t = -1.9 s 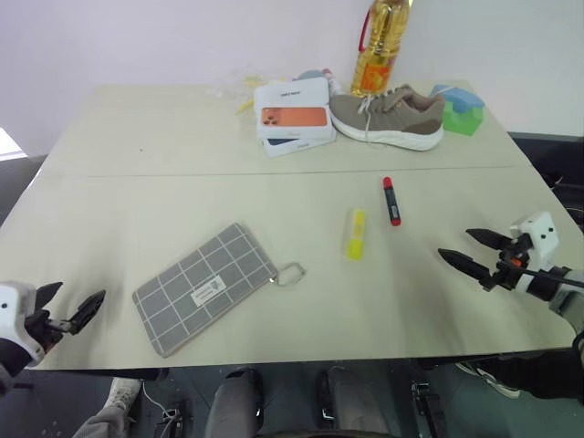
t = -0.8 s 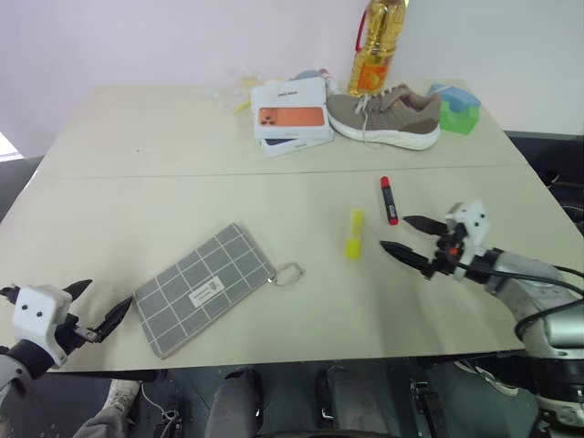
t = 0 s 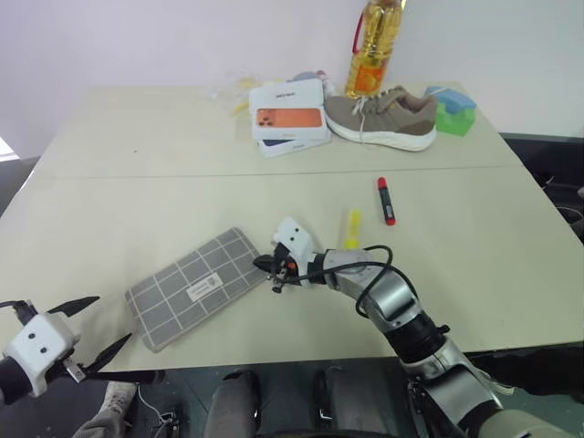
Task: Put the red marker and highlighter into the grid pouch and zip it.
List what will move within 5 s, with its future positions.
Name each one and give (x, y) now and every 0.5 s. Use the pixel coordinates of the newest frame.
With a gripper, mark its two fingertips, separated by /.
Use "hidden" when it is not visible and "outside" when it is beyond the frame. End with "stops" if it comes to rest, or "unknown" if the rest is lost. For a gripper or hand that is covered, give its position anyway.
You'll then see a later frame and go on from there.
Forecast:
gray grid pouch: (194, 289) (193, 290) (220, 258) (262, 221) (277, 214) (288, 208) (304, 196) (288, 193) (283, 193) (278, 189) (282, 186)
yellow highlighter: (355, 234) (355, 234) (355, 234) (355, 234) (355, 234) (355, 234) (355, 234) (355, 234) (354, 234) (356, 201) (344, 191)
left gripper: (100, 297)/(132, 333) (173, 290)/(178, 339) (195, 276)/(189, 299) (237, 242)/(235, 252) (254, 237)/(253, 246) (266, 233)/(266, 240) (278, 218)/(279, 226) (265, 214)/(267, 222) (261, 215)/(263, 223) stops
right gripper: (254, 260)/(253, 263) (250, 257)/(249, 260) (271, 235)/(270, 239) (332, 202)/(310, 218) (338, 204)/(319, 217) (299, 225)/(292, 231) (275, 235)/(273, 238) (339, 220)/(322, 233) (350, 235)/(338, 241) (365, 211)/(358, 217) (359, 203)/(352, 209)

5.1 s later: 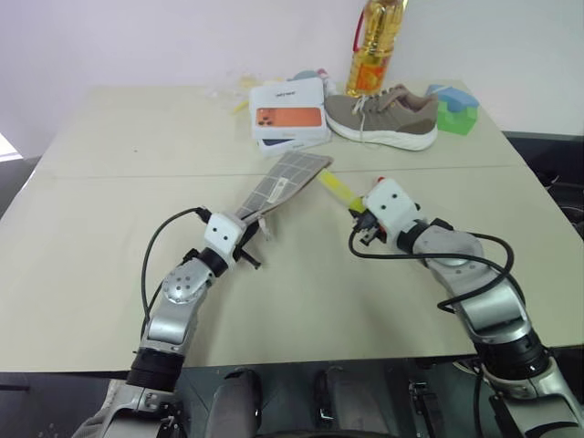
gray grid pouch: (284, 185) (285, 185) (285, 185) (293, 193) (299, 214) (303, 232) (307, 236) (278, 195) (280, 194) (292, 204) (299, 214)
yellow highlighter: (341, 191) (345, 191) (346, 188) (335, 202) (333, 223) (319, 243) (312, 239) hidden hidden hidden hidden
red and black marker: (390, 201) (390, 201) (390, 201) (390, 201) (390, 201) (390, 201) (390, 201) (390, 201) (388, 200) (387, 183) (363, 207)
left gripper: (259, 212)/(261, 220) (260, 213)/(262, 221) (261, 214)/(263, 222) (258, 228)/(262, 234) (264, 241)/(263, 247) (273, 251)/(268, 259) (264, 243)/(264, 249) (253, 215)/(255, 220) (256, 220)/(259, 224) (262, 233)/(264, 237) (272, 242)/(273, 246)
right gripper: (357, 203)/(349, 209) (359, 202)/(351, 209) (360, 199)/(351, 207) (349, 203)/(338, 217) (346, 221)/(340, 236) (330, 229)/(328, 256) (332, 211)/(326, 260) (397, 193)/(371, 210) (391, 200)/(384, 205) (399, 185)/(394, 195) (377, 205)/(373, 216)

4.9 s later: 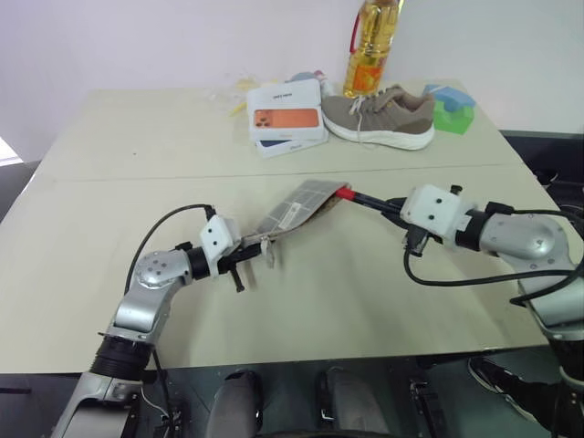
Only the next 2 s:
gray grid pouch: (297, 212) (308, 224) (310, 225) (319, 202) (322, 193)
red and black marker: (370, 202) (334, 228) (324, 224) hidden hidden
left gripper: (272, 240)/(273, 244) (275, 248)/(276, 255) (280, 239)/(281, 244) (289, 221)/(290, 225) (291, 214)/(293, 218)
right gripper: (385, 201)/(381, 213) (343, 221)/(342, 231) (346, 186)/(336, 225) (310, 209)/(301, 225) (295, 218)/(293, 222)

